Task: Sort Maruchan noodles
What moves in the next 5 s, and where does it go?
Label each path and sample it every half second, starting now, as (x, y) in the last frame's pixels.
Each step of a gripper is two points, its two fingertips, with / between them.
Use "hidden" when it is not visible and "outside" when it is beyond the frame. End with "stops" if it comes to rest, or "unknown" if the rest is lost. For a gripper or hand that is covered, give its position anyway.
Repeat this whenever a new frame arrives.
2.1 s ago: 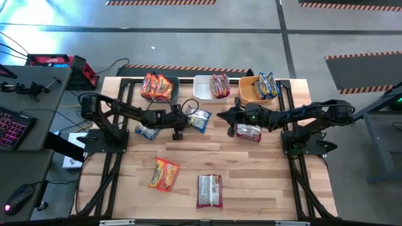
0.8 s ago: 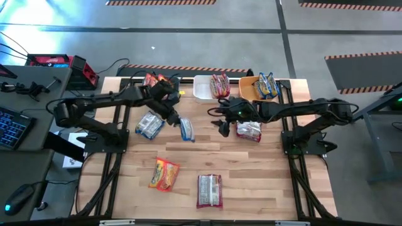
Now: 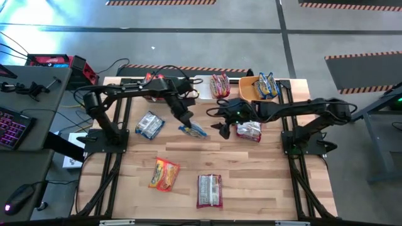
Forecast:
blue noodle packet: (193, 130) (192, 129) (192, 129) (193, 129) (196, 122) (213, 103) (258, 88) stops
robot's left gripper: (190, 127)/(190, 127) (191, 126)/(191, 126) (192, 125)/(193, 125) (193, 124)/(193, 124) (185, 109)/(186, 114) (187, 99)/(188, 104) (183, 102)/(183, 108) (183, 104)/(184, 109) stops
robot's right gripper: (211, 126)/(214, 116) (198, 130)/(200, 119) (195, 133)/(197, 121) (197, 129)/(198, 125) (200, 124)/(200, 121) (213, 107)/(215, 105) (255, 84)/(258, 83) (256, 83)/(259, 82) (256, 85)/(259, 84) (255, 86)/(258, 86) (255, 89)/(259, 88)

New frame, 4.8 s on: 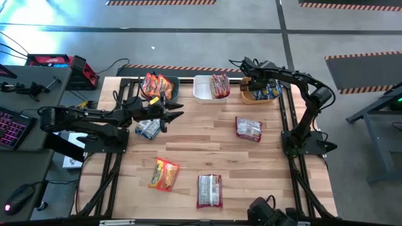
robot's right gripper: (255, 89)/(258, 89) (257, 89)/(263, 88) (256, 89)/(265, 88) (260, 87)/(269, 86) (261, 89)/(271, 87) (263, 89)/(273, 87) (258, 78)/(269, 74) (267, 86)/(269, 85) (270, 113)/(270, 113) (269, 109)/(269, 109) (264, 105)/(264, 105)

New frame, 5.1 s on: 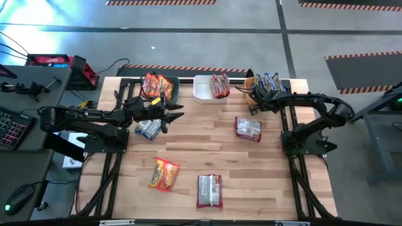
maroon noodle packet: (210, 191) (210, 191) (210, 191) (210, 191) (210, 191) (210, 191) (210, 191) (210, 191) (210, 191) (209, 185) (205, 158)
robot's left gripper: (184, 107)/(184, 113) (184, 107)/(184, 113) (184, 107)/(184, 113) (185, 110)/(185, 115) (190, 124)/(190, 129) (195, 130)/(195, 135) (195, 130)/(195, 135) (195, 130)/(195, 135) (195, 131)/(195, 136) (195, 134)/(194, 140) (193, 148)/(191, 154)
robot's right gripper: (264, 104)/(264, 104) (261, 103)/(261, 103) (255, 103)/(255, 103) (238, 107)/(238, 107) (233, 126)/(234, 125) (241, 141)/(246, 133) (244, 139)/(247, 131) (229, 164)/(232, 156) (214, 184)/(214, 175) (212, 177)/(212, 176) (210, 152)/(210, 152)

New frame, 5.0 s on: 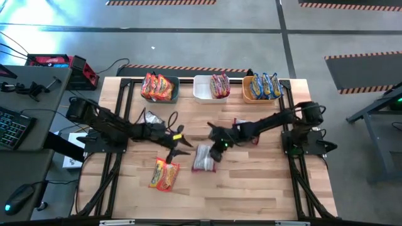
maroon noodle packet: (205, 158) (201, 150) (199, 146) (202, 146) (204, 145) (204, 145) (205, 146) (206, 145) (207, 142) (209, 139) (208, 137)
robot's left gripper: (193, 148)/(191, 154) (188, 149)/(186, 157) (187, 148)/(186, 156) (191, 149)/(191, 149) (201, 139)/(201, 139) (187, 145)/(189, 150) (193, 148)/(194, 154) (202, 149)/(202, 149) (212, 144)/(212, 144) (213, 142)/(213, 142) (202, 130)/(202, 135)
robot's right gripper: (210, 152)/(210, 152) (206, 141)/(206, 141) (203, 139)/(203, 139) (210, 138)/(212, 134) (209, 142)/(212, 133) (214, 141)/(218, 132) (213, 140)/(217, 131) (211, 145)/(214, 136) (214, 146)/(217, 134) (214, 144)/(215, 138) (214, 138)/(214, 138)

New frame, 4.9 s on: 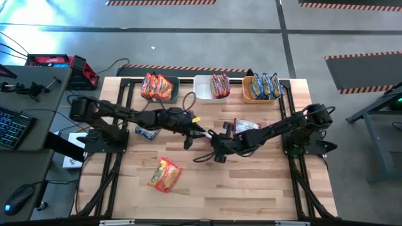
maroon noodle packet: (209, 137) (202, 133) (192, 130) (190, 133) (194, 131) (193, 128) (193, 127) (193, 126) (195, 119) (201, 106) (209, 91)
robot's left gripper: (206, 133)/(206, 136) (185, 130)/(186, 135) (183, 126)/(182, 135) (184, 131)/(182, 139) (184, 130)/(184, 130) (184, 128)/(184, 128) (184, 126)/(184, 127) (185, 126)/(184, 127) (184, 118)/(184, 124) (176, 109)/(177, 116) (174, 111)/(175, 118)
robot's right gripper: (214, 140)/(214, 139) (206, 135)/(206, 135) (197, 132)/(197, 132) (197, 133)/(197, 133) (202, 133)/(205, 125) (200, 129)/(202, 117) (191, 131)/(193, 121) (192, 130)/(193, 126) (193, 122)/(193, 122) (201, 97)/(201, 97) (208, 81)/(208, 81)

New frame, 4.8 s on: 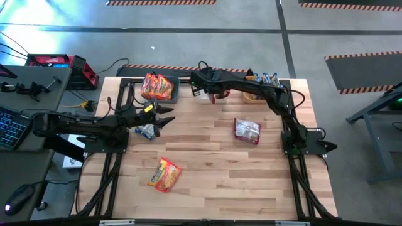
robot's right gripper: (209, 85)/(209, 85) (210, 80)/(210, 80) (211, 81)/(211, 81) (211, 78)/(211, 78) (209, 84)/(209, 84) (206, 86)/(211, 86) (202, 83)/(208, 82) (205, 80)/(207, 80) (214, 80)/(214, 80) (214, 80)/(215, 80) (206, 76)/(212, 73)

